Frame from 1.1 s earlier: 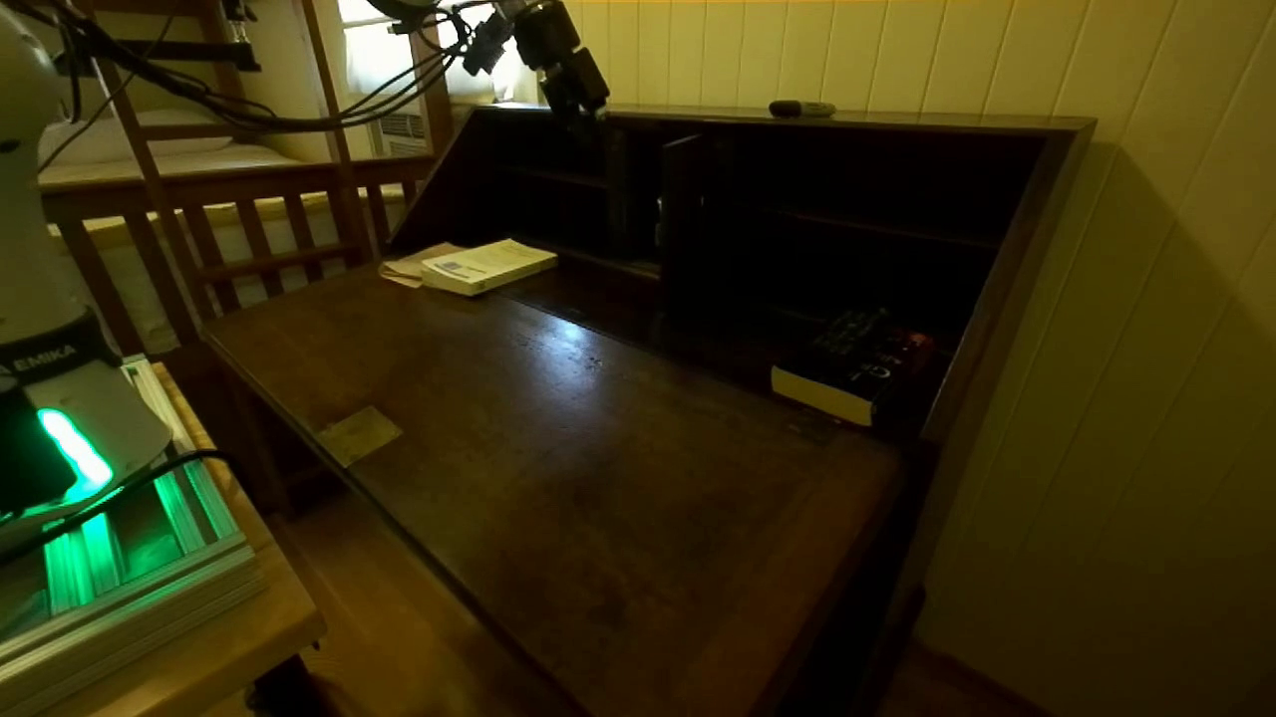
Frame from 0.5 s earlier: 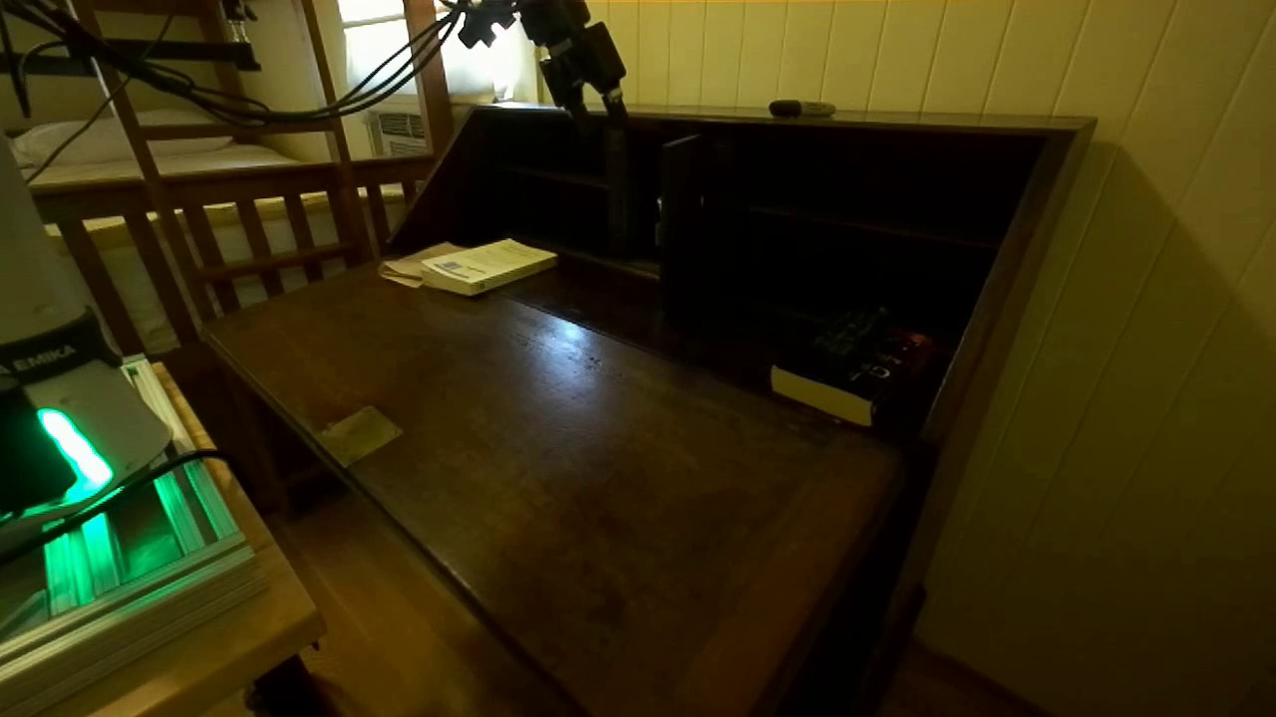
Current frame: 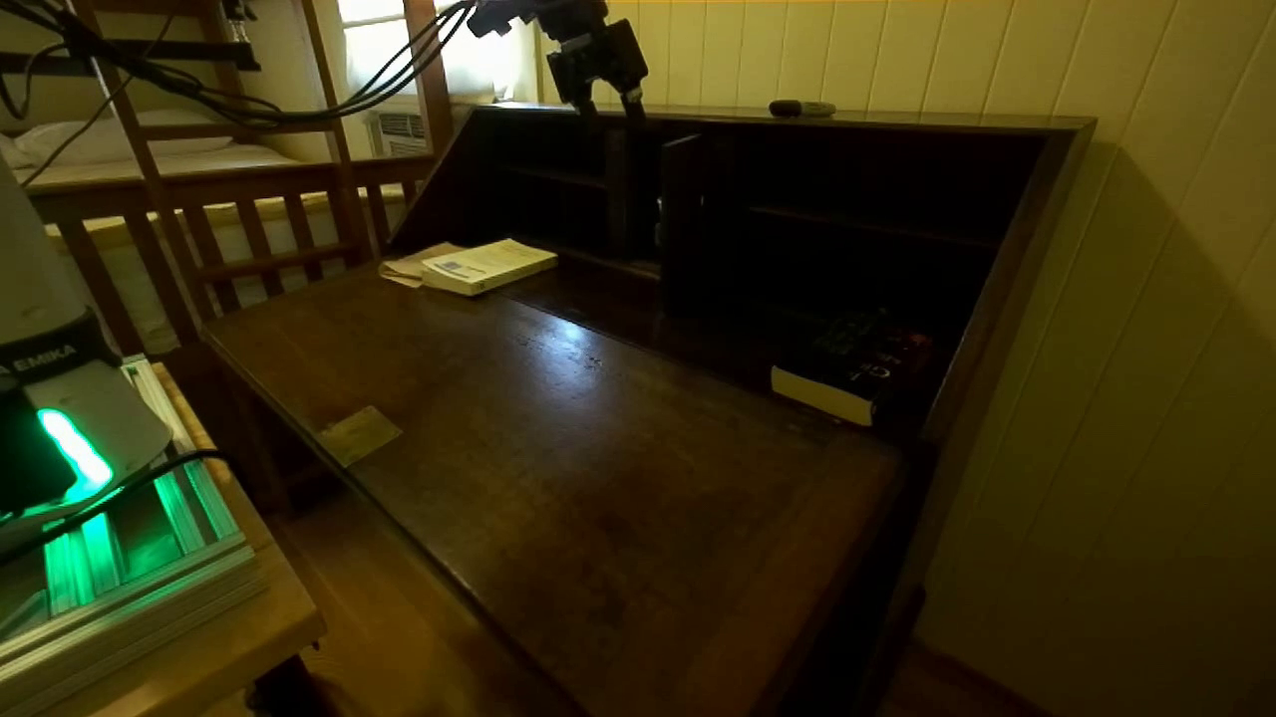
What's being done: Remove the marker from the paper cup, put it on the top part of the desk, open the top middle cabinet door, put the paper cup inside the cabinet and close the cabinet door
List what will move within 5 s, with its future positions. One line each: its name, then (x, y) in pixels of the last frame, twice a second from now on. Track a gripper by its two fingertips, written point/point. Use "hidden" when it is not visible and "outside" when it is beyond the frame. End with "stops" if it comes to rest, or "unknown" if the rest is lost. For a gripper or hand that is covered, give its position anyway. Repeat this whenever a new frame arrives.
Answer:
small dark wooden cabinet door: (682, 221) (682, 221) (681, 221) (676, 220) (670, 218) (664, 216) (654, 209) stops
gripper: (639, 123)/(599, 133) (657, 125)/(614, 136) (674, 128)/(629, 138) (676, 141)/(630, 144) (677, 149)/(630, 148) (666, 147)/(619, 145) (637, 146)/(589, 140) (624, 146)/(576, 139) (625, 164)/(578, 157) stops

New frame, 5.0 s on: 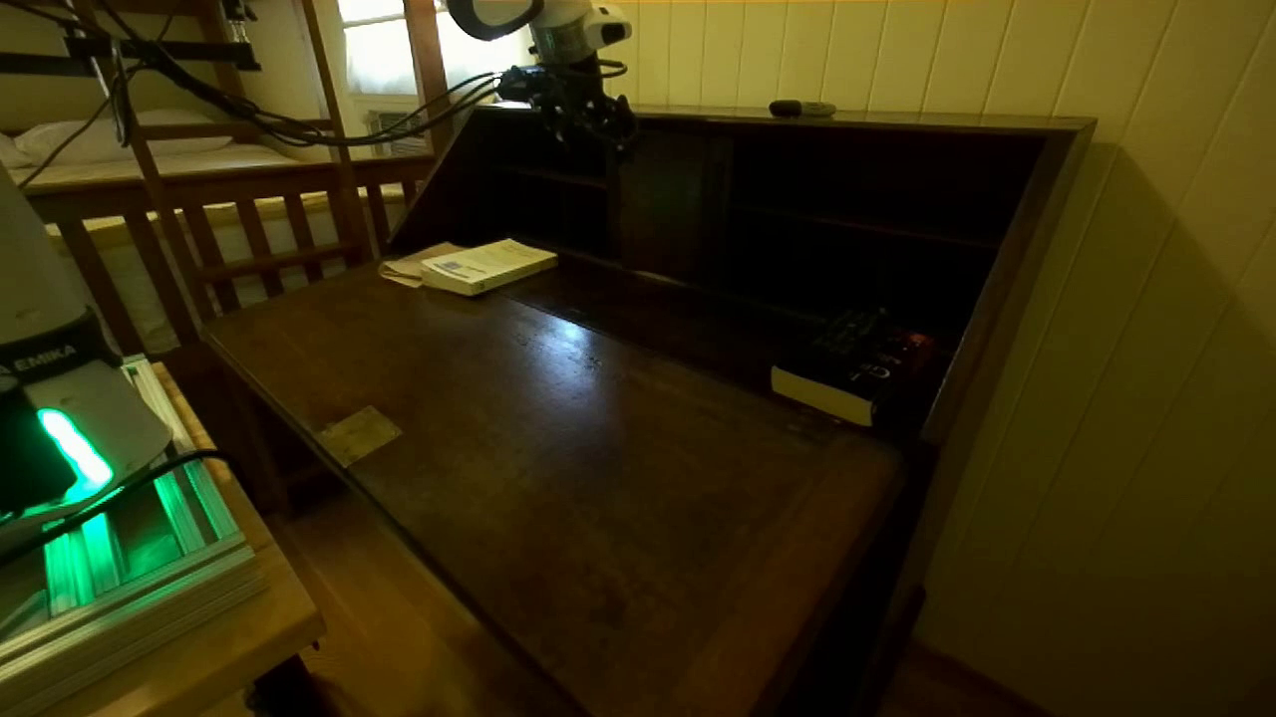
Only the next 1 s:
gripper: (619, 162)/(574, 155) (615, 150)/(573, 149) (591, 128)/(551, 129)

